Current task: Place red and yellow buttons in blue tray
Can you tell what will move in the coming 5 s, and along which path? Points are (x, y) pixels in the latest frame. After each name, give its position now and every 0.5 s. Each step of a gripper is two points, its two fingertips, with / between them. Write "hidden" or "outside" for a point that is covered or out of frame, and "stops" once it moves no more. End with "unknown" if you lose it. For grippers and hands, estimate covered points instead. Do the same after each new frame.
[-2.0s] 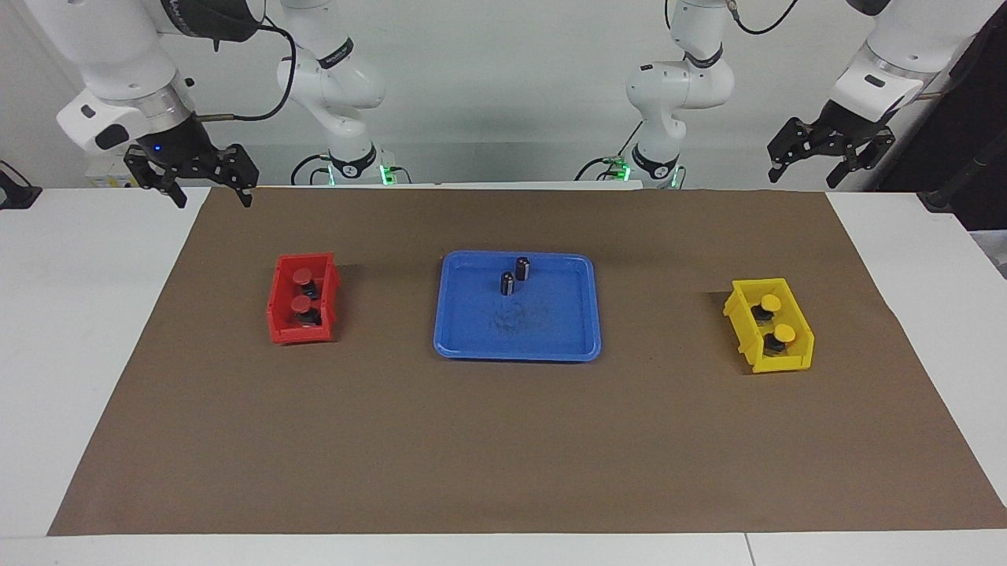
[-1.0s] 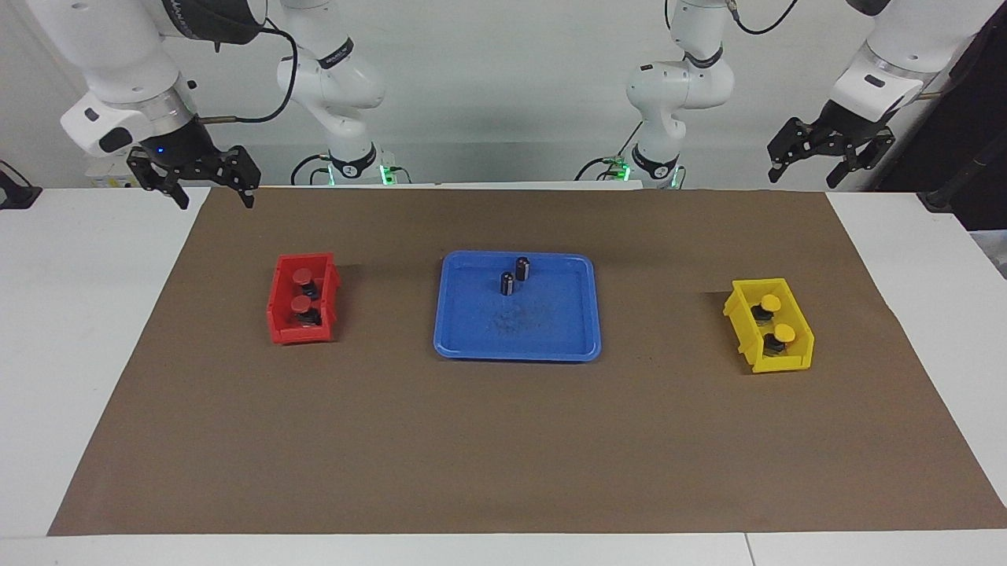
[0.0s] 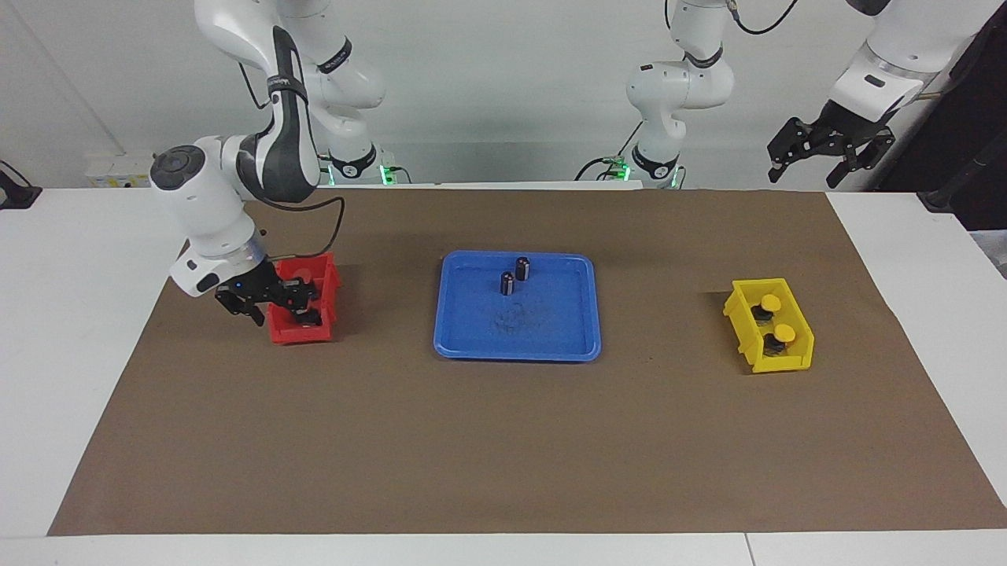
red push button: (305, 311) (305, 311) (305, 311) (305, 311) (305, 311) (312, 303) (405, 299) (500, 307) (504, 315) stops
yellow push button: (779, 340) (779, 340) (779, 340) (779, 340) (779, 340) (779, 340) (779, 340) (779, 340) (779, 340) (782, 321) (731, 310)
robot's left gripper: (776, 178)/(831, 183) (780, 178)/(834, 182) (794, 169)/(848, 172) (795, 170)/(850, 172) (795, 170)/(850, 172) (796, 197)/(849, 197) (778, 296)/(814, 294) (776, 328)/(806, 326) (771, 342)/(795, 340) (803, 320)/(825, 319) (667, 309)/(689, 305)
robot's right gripper: (260, 322)/(298, 319) (280, 323)/(314, 320) (285, 319)/(316, 316) (284, 316)/(314, 313) (290, 315)/(311, 313) (267, 300)/(287, 297) (419, 306)/(439, 305) (494, 314)/(512, 314) (495, 317)/(512, 318) (483, 320)/(516, 321) (335, 301)/(374, 301)

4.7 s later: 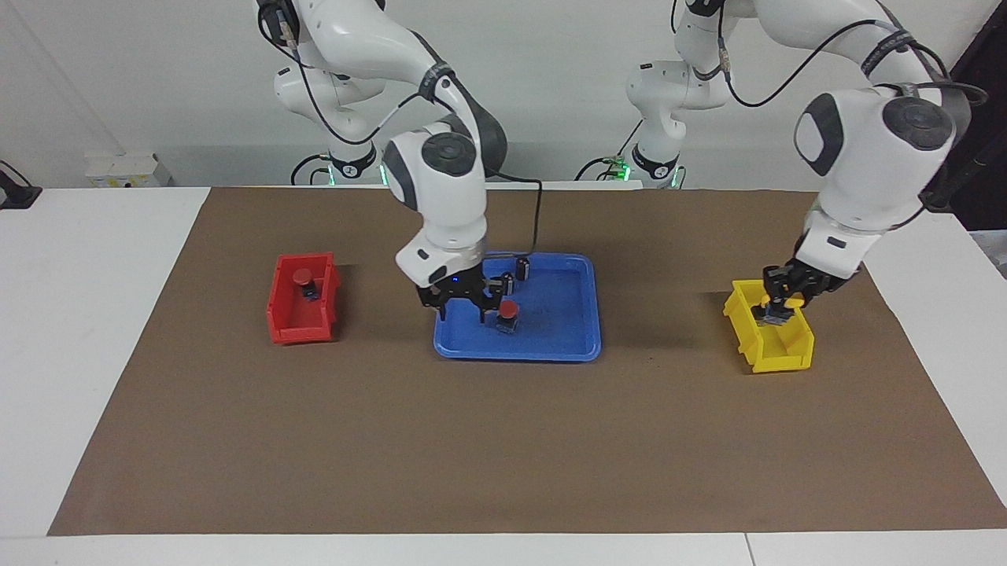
red push button: (307, 285) (307, 285) (307, 285) (307, 285) (307, 285) (308, 282) (378, 288) (458, 306) (465, 312) stops
yellow push button: (784, 308) (692, 311) (601, 314) (548, 316) stops
yellow push button: (766, 308) (766, 308) (766, 308) (766, 308) (766, 308) (766, 308) (766, 308) (767, 309) (716, 306) (643, 302) (583, 310)
robot's left gripper: (773, 308)/(796, 305) (602, 307)/(623, 304) (540, 318)/(559, 316) (539, 309)/(578, 303) (687, 299)/(729, 292) (780, 306)/(815, 301) (766, 305)/(794, 302) (756, 311)/(780, 309) (787, 298)/(807, 297) (637, 303)/(657, 301) (571, 310)/(589, 309)
robot's right gripper: (440, 318)/(476, 320) (297, 287)/(334, 284) (289, 286)/(321, 280) (287, 289)/(318, 282) (293, 284)/(319, 279) (294, 279)/(313, 275) (380, 284)/(402, 281) (444, 310)/(464, 307) (460, 311)/(479, 309) (425, 307)/(469, 305) (291, 250)/(342, 256)

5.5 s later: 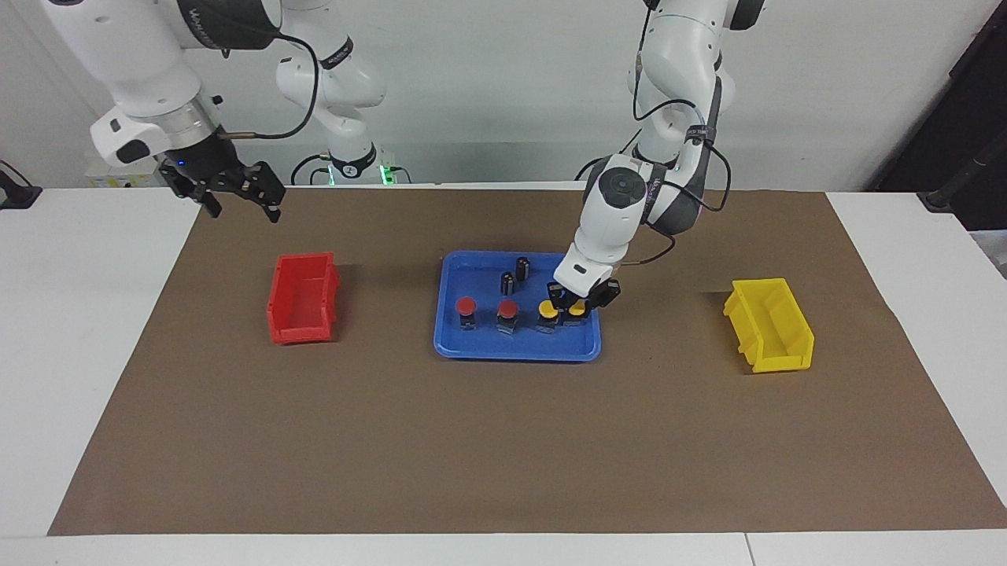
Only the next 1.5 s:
robot's left gripper: (562, 320)/(583, 319) (559, 329)/(600, 325) (599, 311)/(645, 307) (729, 260)/(779, 256)

